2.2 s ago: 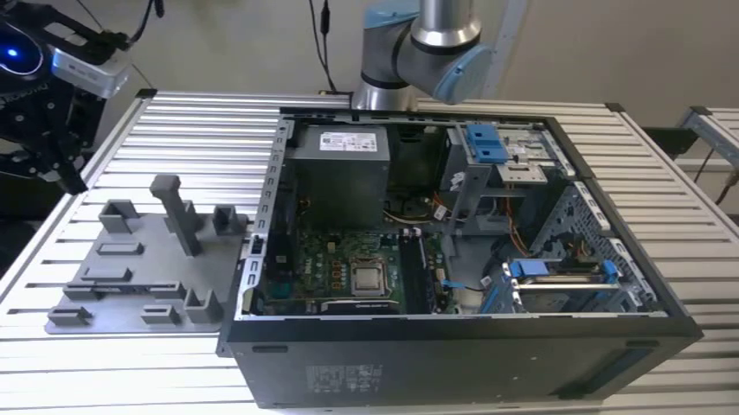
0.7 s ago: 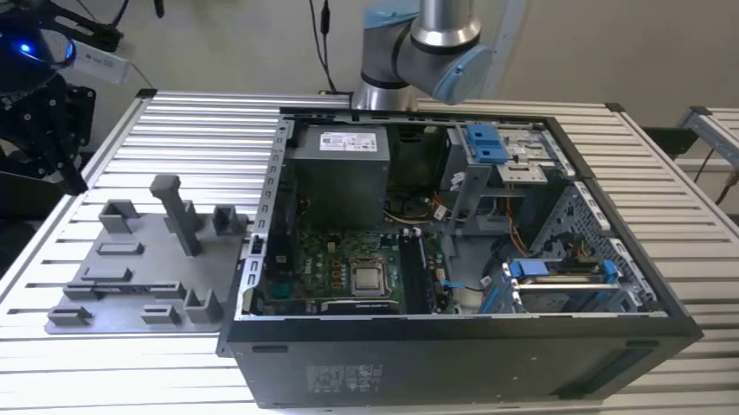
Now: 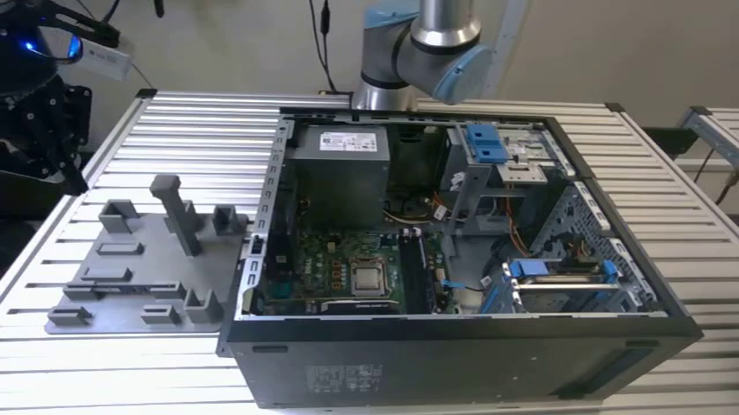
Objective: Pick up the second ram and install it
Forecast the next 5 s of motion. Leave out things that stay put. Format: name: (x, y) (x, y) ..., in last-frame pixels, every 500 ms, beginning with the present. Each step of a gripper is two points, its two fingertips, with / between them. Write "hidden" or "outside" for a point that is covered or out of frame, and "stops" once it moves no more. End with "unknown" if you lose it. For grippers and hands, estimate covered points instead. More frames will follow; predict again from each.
gripper: (75, 191)/(75, 191) (76, 191)/(76, 191) (76, 191)/(76, 191) (77, 190)/(77, 191) (77, 190)/(77, 190) (78, 189)/(77, 190) (82, 184)/(73, 195) (87, 177)/(68, 199) stops

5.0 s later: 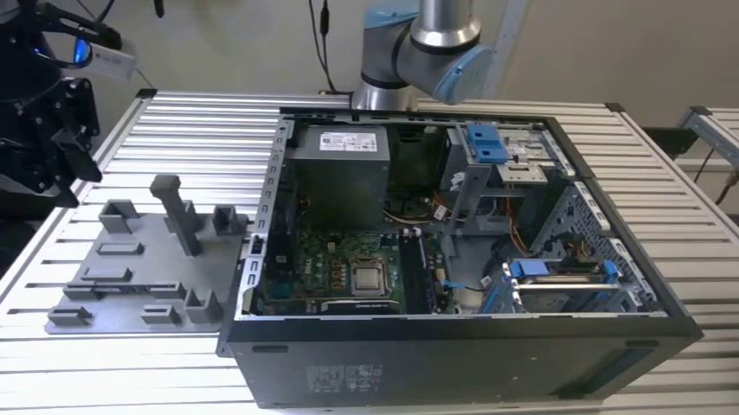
gripper: (90, 179)/(70, 203) (92, 182)/(72, 207) (94, 185)/(75, 210) (96, 188)/(77, 213) (97, 190)/(78, 215) (98, 191)/(79, 215) (98, 191)/(79, 216) (99, 193)/(80, 217) (100, 194)/(81, 219) (102, 197)/(83, 222) (104, 201)/(86, 226)

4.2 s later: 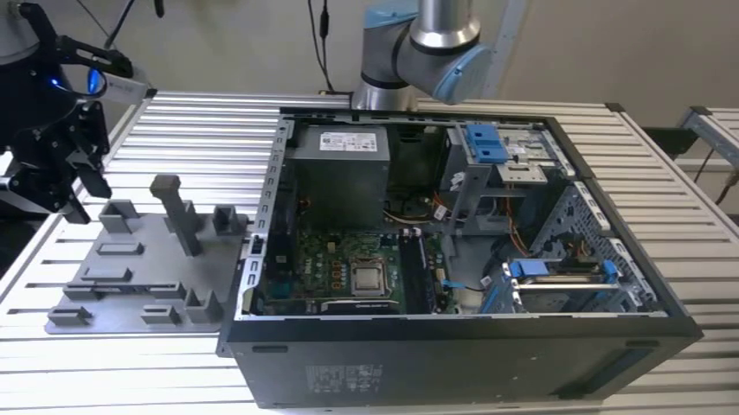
gripper: (100, 195)/(82, 220) (103, 199)/(84, 223) (105, 203)/(87, 227) (108, 206)/(90, 231) (110, 210)/(93, 235) (113, 214)/(96, 238) (115, 217)/(99, 242) (117, 221)/(101, 246) (120, 226)/(104, 250) (123, 230)/(107, 254) (125, 234)/(110, 258)

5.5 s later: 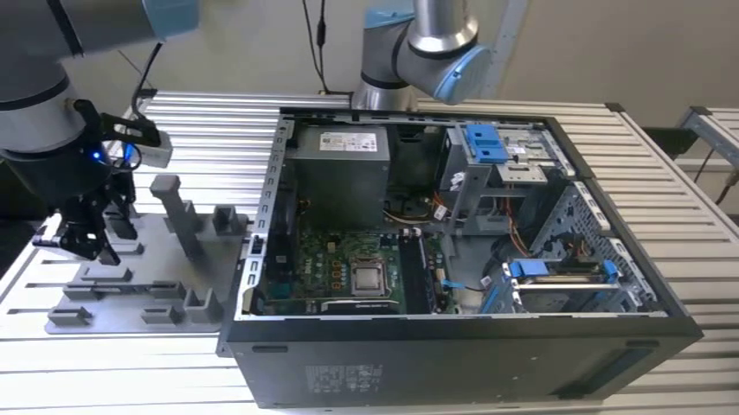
gripper: (127, 237)/(112, 261) (127, 237)/(113, 262) (128, 239)/(113, 263) (129, 240)/(114, 265) (129, 243)/(114, 267) (129, 245)/(115, 269) (130, 247)/(116, 272) (131, 250)/(116, 274) (131, 252)/(117, 277) stops

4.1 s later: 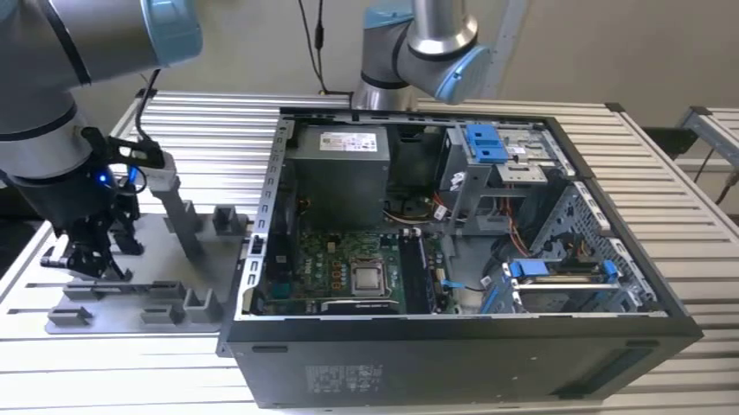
gripper: (131, 253)/(117, 277) (132, 256)/(118, 280) (132, 258)/(118, 283) (132, 259)/(118, 284) (132, 260)/(118, 285) (131, 263)/(116, 289) (130, 266)/(115, 291) (129, 268)/(115, 293) (130, 272)/(116, 297) (131, 275)/(118, 300) (130, 278)/(119, 303)

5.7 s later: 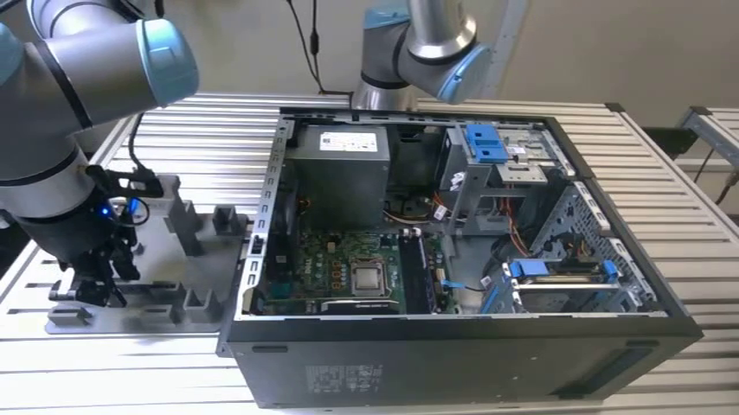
gripper: (130, 278)/(119, 304) (131, 279)/(119, 304) (131, 279)/(119, 304) (129, 283)/(121, 301) (127, 289)/(124, 295) (126, 290)/(125, 293) stops

